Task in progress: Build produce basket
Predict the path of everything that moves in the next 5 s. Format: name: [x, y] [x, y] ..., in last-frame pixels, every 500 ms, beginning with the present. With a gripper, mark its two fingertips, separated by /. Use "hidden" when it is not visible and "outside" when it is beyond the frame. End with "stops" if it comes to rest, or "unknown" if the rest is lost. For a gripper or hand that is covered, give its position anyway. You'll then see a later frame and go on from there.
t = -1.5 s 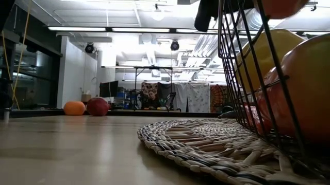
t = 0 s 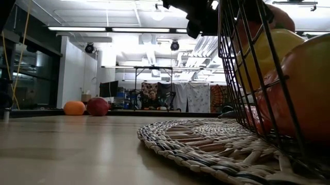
robot's left gripper: [248, 39]/[267, 29] [248, 36]/[271, 23] [245, 7]/outside [177, 2]/outside outside outside outside outside outside stops
robot's right gripper: outside outside outside outside outside outside outside outside [222, 47]/[242, 57] [229, 90]/[252, 94] [221, 98]/[240, 104]

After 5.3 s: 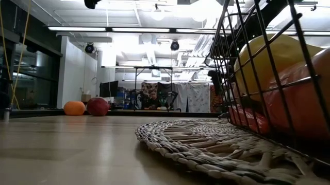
dark shiny elongated item: [233, 115] [233, 115] [233, 115] [233, 115] [233, 115] [233, 115] [233, 115] [233, 115] [230, 115] [224, 115] [222, 115]
robot's left gripper: outside outside outside outside outside outside outside [119, 3]/outside [120, 1]/outside stops
robot's right gripper: [217, 96]/[236, 103] [234, 80]/[257, 84] [233, 93]/[236, 96] [219, 99]/[219, 99] [227, 101]/[227, 101] [228, 100]/[228, 100] [229, 107]/[229, 107] [231, 110]/[231, 110] [230, 114]/[230, 114] [220, 120]/[220, 120] [233, 103]/[233, 103]

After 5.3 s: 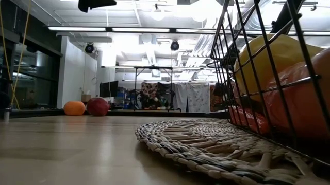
dark shiny elongated item: [223, 115] [224, 115] [222, 115] [218, 115] [207, 115] [200, 115] stops
robot's left gripper: [117, 1]/outside [116, 2]/outside [116, 2]/outside [116, 2]/outside [116, 2]/outside [116, 2]/outside [116, 1]/outside outside [120, 5]/outside [116, 12]/[116, 11] [113, 22]/[113, 22]
robot's right gripper: [230, 110]/[230, 110] [220, 110]/[220, 110] [216, 103]/[216, 103] [210, 114]/[210, 114] [195, 116]/[195, 116] [186, 100]/[186, 100] [197, 85]/[198, 85] [194, 94]/[213, 102] [192, 109]/[213, 117] [193, 110]/[214, 117] [194, 115]/[214, 121]

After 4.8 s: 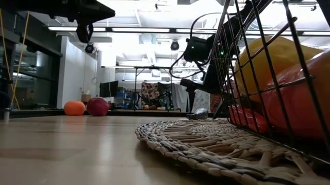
robot's left gripper: [115, 14]/[115, 14] [112, 23]/[112, 23] [111, 23]/[111, 23] [113, 6]/[113, 6] outside outside outside outside outside stops
robot's right gripper: [192, 114]/[213, 121] [198, 117]/[214, 121] [203, 118]/[214, 121] [200, 68]/[208, 73] [225, 30]/[228, 40] outside outside outside outside outside outside

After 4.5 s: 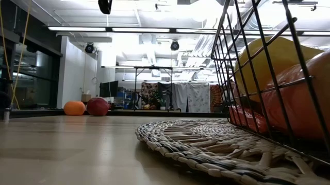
robot's right gripper: outside outside outside outside outside outside/[303, 12] outside/[206, 6] outside outside outside outside

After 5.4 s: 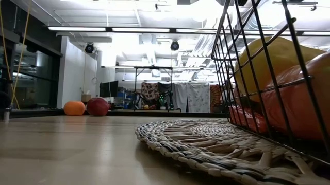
dark red pomegranate: [97, 106] [97, 106] [97, 106] [97, 106] [97, 106] [97, 106] [98, 106] [99, 106] [100, 104] [116, 82] [133, 31]
robot's left gripper: outside outside outside [120, 29]/[129, 20] [95, 85]/[108, 86] [96, 93]/[109, 94] [93, 98]/[107, 99] [92, 101]/[106, 102] [93, 100]/[104, 101] [105, 86]/[116, 83] [135, 26]/[139, 14]

